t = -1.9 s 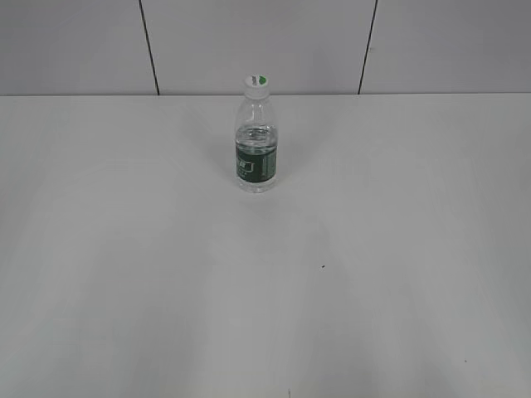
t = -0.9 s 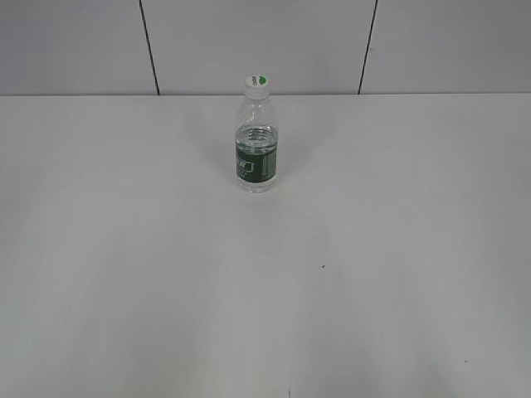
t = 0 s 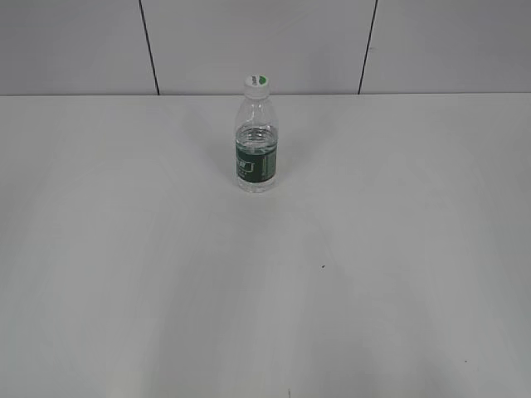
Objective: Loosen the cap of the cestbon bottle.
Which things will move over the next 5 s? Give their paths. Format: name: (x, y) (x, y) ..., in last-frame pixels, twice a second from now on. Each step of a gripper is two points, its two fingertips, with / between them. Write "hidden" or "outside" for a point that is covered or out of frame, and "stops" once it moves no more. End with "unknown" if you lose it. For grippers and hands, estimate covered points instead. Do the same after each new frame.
robot's left gripper: outside outside outside (2, 55)/(21, 57) (107, 73)/(119, 77) (161, 111)/(166, 119) (170, 127)/(173, 135) (209, 132)/(216, 154) (235, 136)/(241, 157) (269, 136)/(275, 156) (274, 140)/(279, 153)

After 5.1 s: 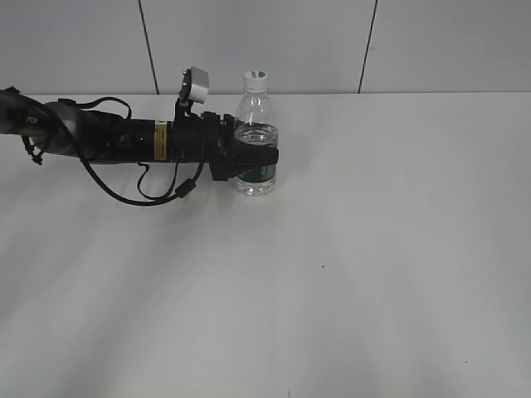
clear water bottle with green label: (256, 142) (256, 141) (257, 146) (284, 156) (294, 173) (294, 176) (294, 171) (293, 169) (292, 171) stops
white bottle cap with green logo: (256, 80) (256, 80) (262, 85) (294, 95) (305, 113) (303, 117) (302, 113) (300, 110) (298, 112) stops
robot's left gripper: (274, 140)/(279, 153) (274, 139)/(279, 152) (275, 141)/(279, 157) (313, 158)/(314, 178) (312, 172)/(314, 192) (312, 172)/(314, 193) (313, 161)/(316, 182) (308, 168)/(313, 188) stops
robot's right gripper: outside outside outside outside outside outside outside (380, 94)/(430, 109) (294, 105)/(338, 113) (279, 100)/(319, 105) (276, 95)/(315, 99)

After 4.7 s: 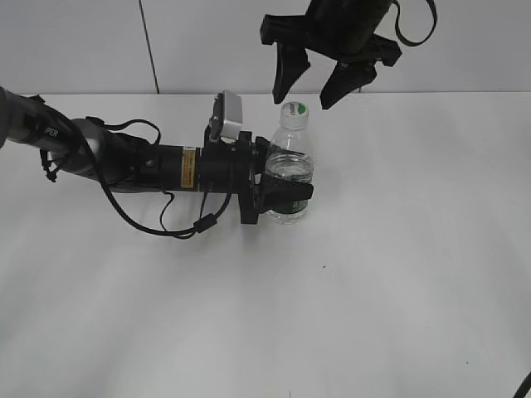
robot's right gripper: (278, 101)/(318, 105) (276, 107)/(315, 110) (281, 119)/(307, 119) (284, 119)/(307, 118) (288, 123)/(302, 112) (292, 126)/(297, 110) (299, 127)/(296, 109) (300, 127)/(297, 109) (295, 134)/(292, 104) (282, 109)/(303, 88) (283, 97)/(324, 98)

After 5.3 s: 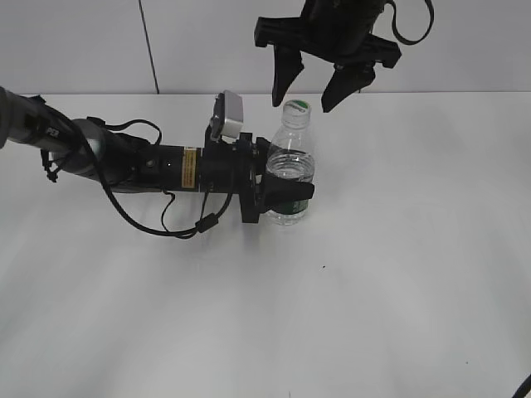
robot's right gripper: (278, 103)/(320, 107) (274, 117)/(314, 121) (284, 118)/(308, 120) (286, 123)/(303, 114) (289, 125)/(299, 111) (294, 128)/(292, 110) (299, 129)/(287, 111) (302, 129)/(285, 112) (301, 129)/(283, 112) (299, 130)/(282, 110) (295, 134)/(275, 105)

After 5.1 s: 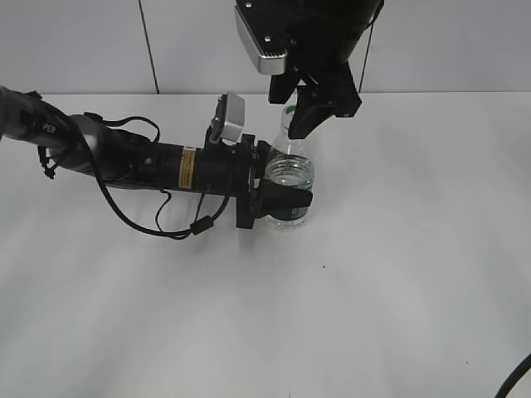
robot's right gripper: (294, 134)/(276, 104) (280, 112)/(281, 82) (273, 90)/(309, 86) (273, 98)/(314, 103) (280, 102)/(320, 106) (281, 122)/(315, 125) (284, 122)/(309, 125) (287, 127)/(306, 120) (293, 132)/(299, 116) (297, 133)/(295, 114) (297, 124)/(294, 105)

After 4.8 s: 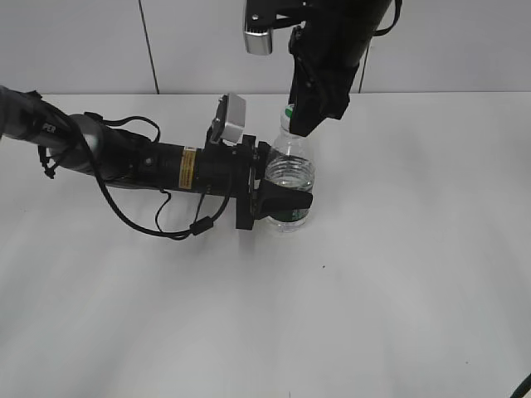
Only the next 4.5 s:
white bottle cap with green logo: (295, 117) (293, 102) (312, 83) (358, 70) (415, 102) (433, 161) (422, 190) (421, 193) (421, 193) (419, 199)
robot's right gripper: (298, 132)/(295, 113) (294, 115)/(291, 96) (302, 95)/(302, 75) (330, 83)/(344, 69) (422, 107)/(443, 101) (420, 172)/(440, 169) (410, 196)/(429, 194) (409, 199)/(428, 197) stops

